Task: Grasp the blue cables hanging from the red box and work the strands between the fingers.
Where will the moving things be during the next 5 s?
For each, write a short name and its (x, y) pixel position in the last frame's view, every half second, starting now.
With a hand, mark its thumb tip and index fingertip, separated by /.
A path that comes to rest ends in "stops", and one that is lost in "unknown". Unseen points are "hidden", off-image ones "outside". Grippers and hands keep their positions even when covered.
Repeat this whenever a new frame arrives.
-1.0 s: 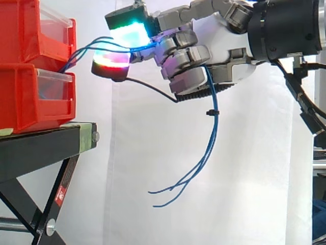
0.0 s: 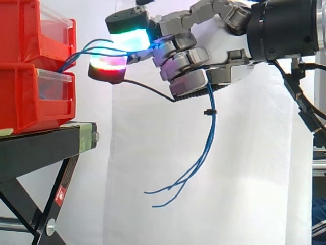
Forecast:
blue cable bundle: (206, 75) (207, 77) (207, 77) (207, 76) (207, 75) (204, 74) (201, 72) stops
five-fingered robot hand: (121, 45)/(103, 52) (119, 49)/(103, 55) (121, 52)/(104, 55) (121, 57)/(98, 58) (121, 57)/(98, 57) (119, 53)/(100, 51) (115, 46)/(92, 41) (120, 54)/(92, 40) (123, 24)/(97, 39) (118, 6)/(103, 34) (113, 10)/(105, 32)

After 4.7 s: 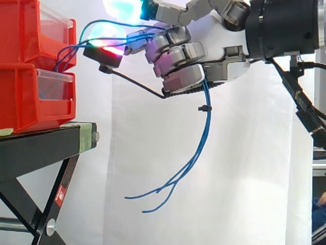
blue cable bundle: (202, 73) (201, 73) (201, 74) (199, 74) (196, 73) (194, 77) (192, 87) (190, 97) (190, 101) stops
five-fingered robot hand: (114, 8)/(105, 32) (112, 11)/(105, 33) (109, 15)/(104, 34) (103, 15)/(99, 33) (97, 14)/(93, 33) (92, 19)/(89, 37) (89, 32)/(87, 48) (87, 44)/(84, 60) (86, 49)/(84, 65) stops

